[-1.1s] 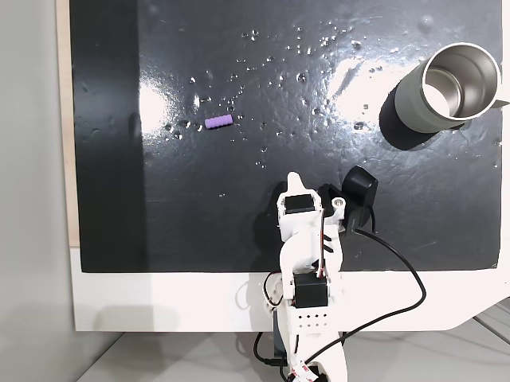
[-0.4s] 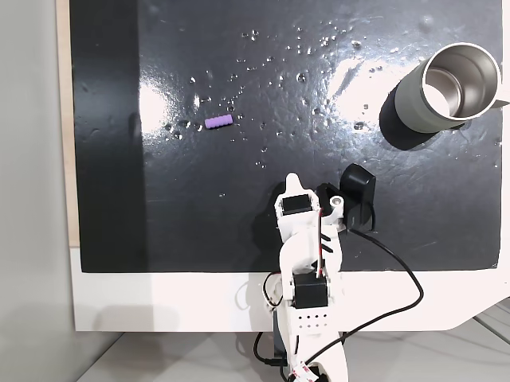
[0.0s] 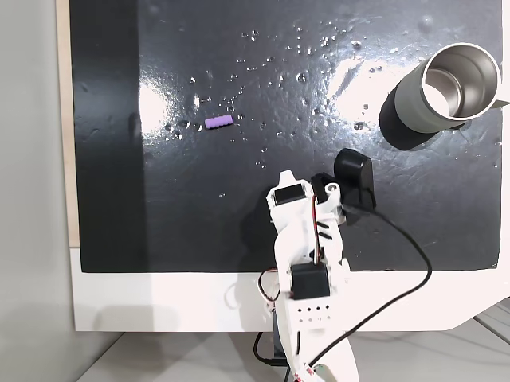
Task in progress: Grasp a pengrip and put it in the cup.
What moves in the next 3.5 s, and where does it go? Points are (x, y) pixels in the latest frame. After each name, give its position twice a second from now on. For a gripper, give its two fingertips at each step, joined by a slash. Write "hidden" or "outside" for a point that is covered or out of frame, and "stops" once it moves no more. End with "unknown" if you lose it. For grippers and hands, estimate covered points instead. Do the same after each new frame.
gripper: (292, 174)/(292, 174) (289, 135)/(289, 135) (265, 118)/(265, 114) (234, 113)/(233, 88) (230, 126)/(228, 103) (219, 129)/(219, 128) (259, 106)/(259, 104) (396, 86)/(396, 85)

